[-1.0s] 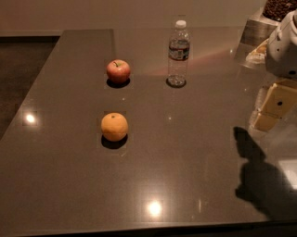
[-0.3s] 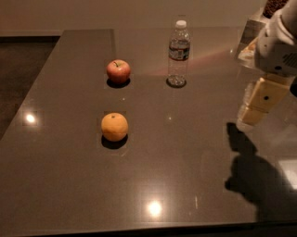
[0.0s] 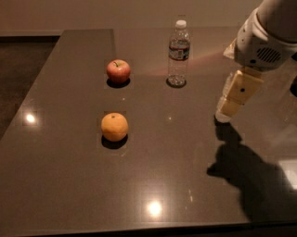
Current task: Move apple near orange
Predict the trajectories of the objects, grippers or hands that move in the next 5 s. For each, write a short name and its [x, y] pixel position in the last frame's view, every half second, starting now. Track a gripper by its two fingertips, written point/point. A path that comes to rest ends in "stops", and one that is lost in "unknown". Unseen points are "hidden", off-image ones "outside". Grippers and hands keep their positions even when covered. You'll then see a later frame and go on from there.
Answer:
robot gripper: [221, 119]/[226, 54] [187, 110]/[202, 52] [159, 103]/[180, 50] [141, 98]/[162, 48] [133, 96]/[155, 47] [124, 92]/[146, 45] [111, 87]/[131, 44] [107, 85]/[126, 47] [102, 87]/[121, 51] [105, 84]/[121, 59] [110, 87]/[123, 63]

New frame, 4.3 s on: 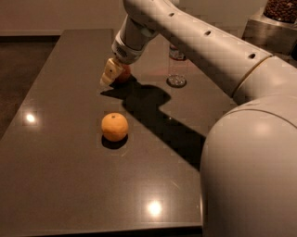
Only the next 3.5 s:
red apple: [119, 72] [120, 74] [121, 77] [124, 82] [131, 90] [137, 99] [139, 106] [139, 113]
robot gripper: [104, 83]/[121, 58] [108, 86]/[123, 62] [113, 89]/[125, 65] [119, 94]/[127, 70] [128, 104]/[131, 79] [137, 114]/[135, 87] [141, 121]/[135, 94] [141, 128]/[133, 99]

